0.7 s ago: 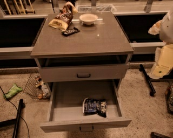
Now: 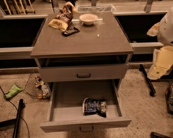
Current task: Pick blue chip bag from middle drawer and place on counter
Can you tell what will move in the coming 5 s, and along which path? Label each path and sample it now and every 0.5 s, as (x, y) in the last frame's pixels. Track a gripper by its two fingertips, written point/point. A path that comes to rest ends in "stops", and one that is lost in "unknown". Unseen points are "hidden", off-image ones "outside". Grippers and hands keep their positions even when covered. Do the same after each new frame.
robot gripper with yellow fingers: (148, 33)/(150, 78) (135, 51)/(139, 88) (124, 65)/(130, 97) (117, 73)/(122, 104) (114, 75)/(119, 105) (105, 81)/(110, 109) (98, 87)/(102, 111) (94, 91)/(96, 113) (94, 94)/(95, 115) (95, 96)/(94, 115) (95, 97)/(94, 113)

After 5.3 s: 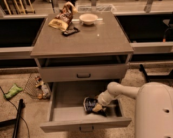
blue chip bag: (95, 106) (101, 103) (106, 100) (109, 96) (112, 91) (118, 83) (119, 81) (119, 73) (111, 50) (107, 38) (102, 27)
robot gripper with yellow fingers: (95, 98)/(94, 110) (100, 98)/(99, 107) (104, 95)/(104, 103) (108, 90)/(109, 99) (109, 85)/(112, 95) (115, 75)/(119, 87) (116, 73)/(121, 85) (115, 64)/(121, 77) (108, 41)/(114, 53) (104, 30)/(108, 42) (100, 19)/(103, 30)

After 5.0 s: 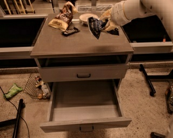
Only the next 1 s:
blue chip bag: (102, 27) (102, 32) (102, 37)
robot gripper with yellow fingers: (100, 19)/(103, 30) (100, 18)/(103, 33) (99, 18)/(102, 36)

